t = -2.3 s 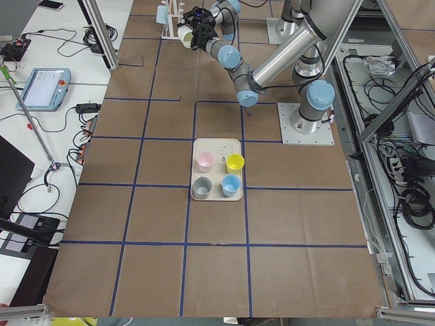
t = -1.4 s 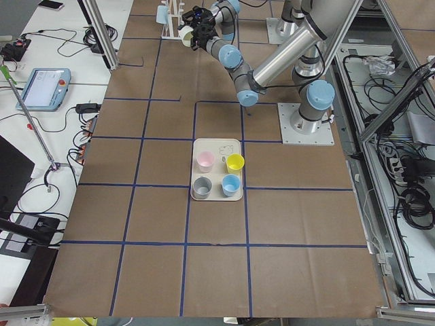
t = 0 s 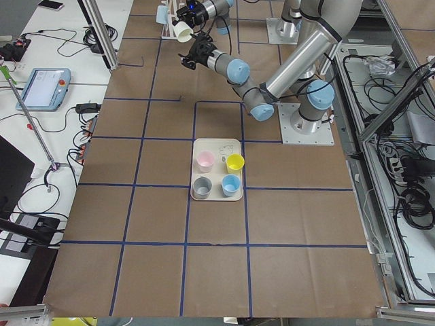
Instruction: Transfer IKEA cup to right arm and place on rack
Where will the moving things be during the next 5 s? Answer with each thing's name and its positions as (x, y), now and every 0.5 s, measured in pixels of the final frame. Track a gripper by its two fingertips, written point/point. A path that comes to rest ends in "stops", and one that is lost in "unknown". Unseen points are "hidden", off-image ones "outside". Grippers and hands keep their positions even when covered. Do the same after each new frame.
cream plastic cup: (182, 31) (172, 22) hidden hidden hidden hidden hidden hidden hidden hidden (164, 1)
robot's left gripper: (179, 53)/(190, 35) (165, 55)/(171, 33) (159, 53)/(159, 31) (179, 59)/(175, 40) (195, 61)/(192, 47) (204, 58)/(203, 45) (208, 59)/(208, 45) (208, 57)/(208, 44) (203, 58)/(203, 44) stops
robot's right gripper: (172, 26)/(175, 35) (166, 21)/(167, 24) (161, 7)/(159, 5) outside outside outside outside outside outside stops

